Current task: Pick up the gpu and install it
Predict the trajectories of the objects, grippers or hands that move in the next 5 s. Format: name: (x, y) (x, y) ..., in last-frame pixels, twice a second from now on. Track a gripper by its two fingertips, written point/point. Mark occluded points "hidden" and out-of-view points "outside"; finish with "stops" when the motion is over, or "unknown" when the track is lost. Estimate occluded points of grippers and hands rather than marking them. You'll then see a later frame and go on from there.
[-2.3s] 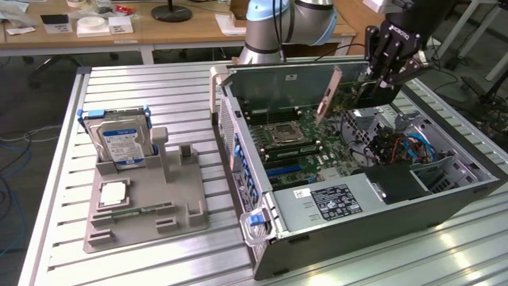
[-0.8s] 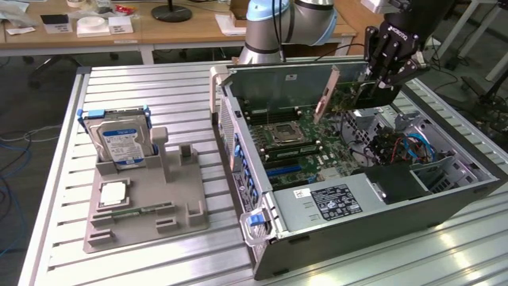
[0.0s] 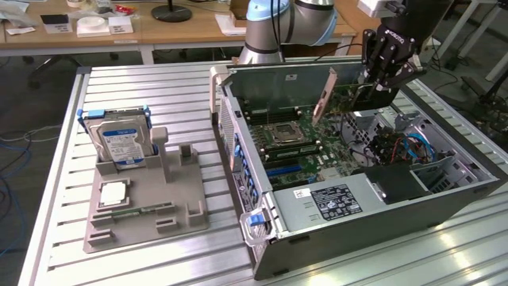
graphics card with metal bracket: (356, 98) (354, 98) (352, 98) (351, 98) (349, 98) (349, 98) (348, 98) (348, 98) (346, 98) stops
gripper: (366, 91)/(371, 97) (366, 92)/(371, 97) (366, 92)/(371, 97) (365, 92)/(370, 97) (359, 92)/(364, 98) (359, 92)/(364, 98) (359, 92)/(364, 98) (358, 92)/(363, 98) (356, 93)/(361, 98) stops

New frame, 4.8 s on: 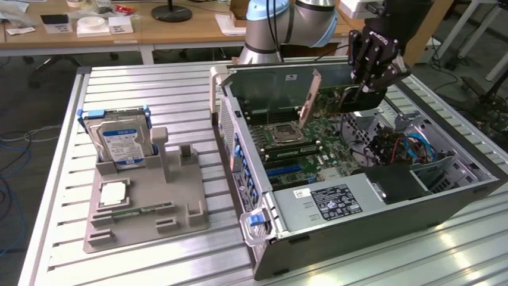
graphics card with metal bracket: (343, 98) (342, 98) (341, 100) (338, 102) (336, 103) (335, 105) (334, 106) (334, 106) (333, 107) (332, 110) (331, 112)
gripper: (353, 93)/(358, 99) (352, 93)/(357, 99) (352, 93)/(357, 99) (349, 95)/(354, 101) (346, 98)/(351, 104) (345, 99)/(350, 105) (345, 99)/(349, 105) (345, 99)/(349, 105) (344, 101)/(349, 107) (341, 104)/(346, 110) (341, 105)/(345, 111)

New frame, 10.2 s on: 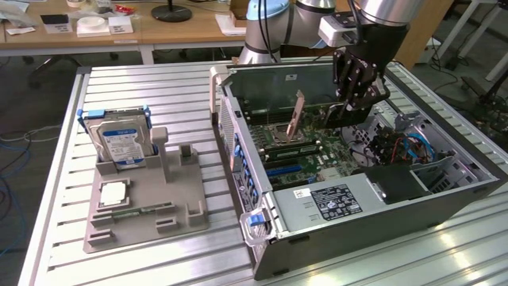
graphics card with metal bracket: (329, 117) (328, 117) (328, 118) (327, 118) (327, 118) (324, 122) (323, 124) (322, 126) stops
gripper: (338, 110)/(343, 116) (338, 110)/(343, 116) (338, 110)/(342, 117) (338, 110)/(342, 117) (337, 111)/(341, 117) (334, 115)/(339, 121) (332, 119)/(336, 125) stops

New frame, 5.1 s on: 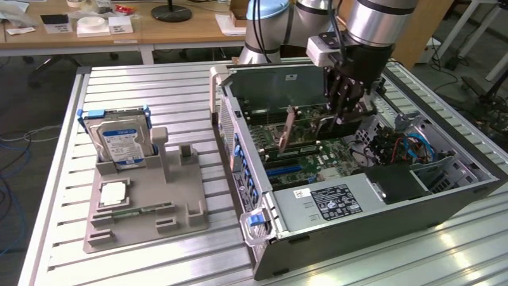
graphics card with metal bracket: (321, 129) (320, 130) (319, 131) (318, 132) (318, 132) (317, 133) (316, 134) (314, 136) (313, 139) stops
gripper: (330, 122)/(334, 129) (328, 123)/(333, 129) (327, 125)/(331, 132) (327, 125)/(331, 132) (327, 125)/(331, 132) (326, 126)/(330, 132) (324, 127)/(328, 134) (322, 130)/(326, 136) (321, 133)/(325, 140) stops

